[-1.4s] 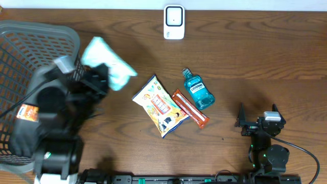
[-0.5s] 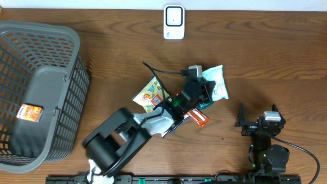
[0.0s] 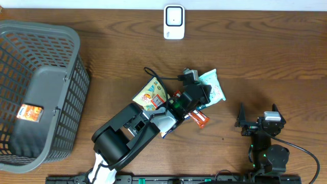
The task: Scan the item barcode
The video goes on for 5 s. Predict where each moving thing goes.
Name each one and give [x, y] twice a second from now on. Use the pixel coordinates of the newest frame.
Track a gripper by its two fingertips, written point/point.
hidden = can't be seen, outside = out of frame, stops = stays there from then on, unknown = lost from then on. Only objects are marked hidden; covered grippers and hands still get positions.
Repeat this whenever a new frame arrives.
light teal wipes pack: [209, 89] [204, 90] [199, 90] [196, 90] stops
blue Listerine bottle: [196, 91] [191, 93] [186, 94] [182, 95] stops
red snack bar: [190, 108] [187, 110] [185, 112] stops
robot's left gripper: [208, 87]/[209, 86] [202, 88]/[203, 88] [199, 89]/[200, 89] [192, 90]/[202, 86] [189, 81]/[210, 78] [101, 66]/[123, 53] [27, 102]/[39, 74] [23, 132]/[28, 104] [26, 132]/[31, 109] [29, 130]/[34, 108] [28, 129]/[32, 109]

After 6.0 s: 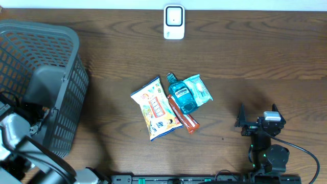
small orange packet: [37, 112] [41, 84] [86, 67] [147, 72] [204, 85] [203, 96] [203, 99] [201, 99] [199, 95] [186, 59] hidden
robot's left gripper: [39, 115]/[39, 114] [43, 86]/[43, 85] [80, 76]/[81, 75] [177, 74]/[178, 75] [200, 89]/[200, 90] [199, 98]/[200, 98] [202, 104]/[203, 105] [198, 103]/[198, 104] [194, 97]/[195, 97] [180, 59]/[182, 60] [165, 24]/[168, 25]

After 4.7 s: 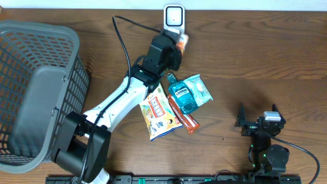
small orange packet: [180, 45] hidden hidden hidden [220, 63] [221, 82] [221, 87] stops
robot's left gripper: [173, 45]/[174, 45] [164, 20]/[166, 21] [164, 17]/[166, 18] [174, 25]/[175, 26] [212, 60]/[213, 61] [216, 86]/[219, 87] [197, 83]/[218, 88] [164, 29]/[195, 39] outside/[142, 2] [57, 19]/[110, 30] [7, 83]/[61, 78]
robot's right gripper: [242, 104]/[271, 105] [242, 104]/[271, 105] [242, 104]/[271, 105] [242, 104]/[271, 105] [242, 104]/[271, 105] [242, 104]/[271, 105] [242, 104]/[271, 105] [242, 104]/[271, 105] [242, 104]/[271, 105] [226, 107]/[241, 106] [224, 114]/[242, 115]

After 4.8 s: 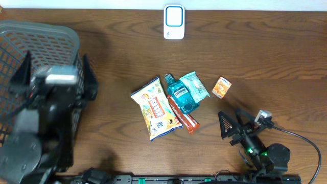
small orange packet: [221, 87] [221, 87] [221, 87] [221, 87] [221, 88] [224, 96] [258, 94] hidden hidden hidden hidden
robot's left gripper: [30, 56]/[81, 58] outside/[47, 100] [22, 130]/[72, 127] [28, 133]/[77, 133] [29, 130]/[78, 130] outside/[52, 131] outside/[42, 134] outside/[45, 131] [40, 120]/[80, 118] [73, 109]/[103, 113] [97, 107]/[122, 114]
robot's right gripper: [220, 113]/[235, 111] [228, 101]/[249, 108] [203, 76]/[227, 82] [210, 78]/[226, 84] [215, 85]/[222, 88] [220, 95]/[220, 95] [246, 95]/[246, 95] outside outside [322, 38]/outside [257, 26]/[278, 38]

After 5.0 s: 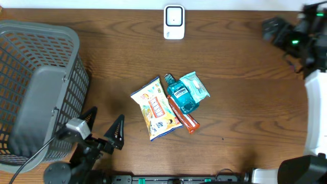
light teal wipes pack: [194, 88] [194, 88] [194, 88] [194, 88] [194, 88] [194, 88] hidden [196, 89] [191, 96] [185, 105] [181, 110]
robot's left gripper: [97, 107]/[122, 114] [103, 107]/[125, 112] [104, 110]/[126, 113] stops
robot's right gripper: [257, 26]/[278, 38] [198, 64]/[218, 63] [197, 81]/[210, 77] [194, 84]/[207, 79] [190, 86]/[202, 80] [187, 86]/[199, 80] [193, 90]/[202, 86] [202, 90]/[202, 90] [187, 98]/[187, 98] [183, 114]/[183, 114] [182, 115]/[182, 115]

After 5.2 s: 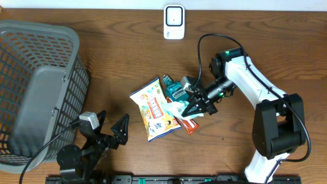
light teal wipes pack: [181, 110] [180, 83] [184, 55] hidden hidden [180, 18] [178, 18] [183, 18] [184, 17] [182, 18] [176, 25]
robot's right gripper: [182, 114]/[182, 114] [179, 89]/[179, 88] [189, 57]/[189, 57] [190, 28]/[190, 28] [186, 19]/[186, 19] [187, 17]/[187, 17] [182, 18]/[182, 18] [188, 17]/[188, 16] [187, 14]/[188, 14] [186, 15]/[186, 15] [182, 22]/[182, 22]

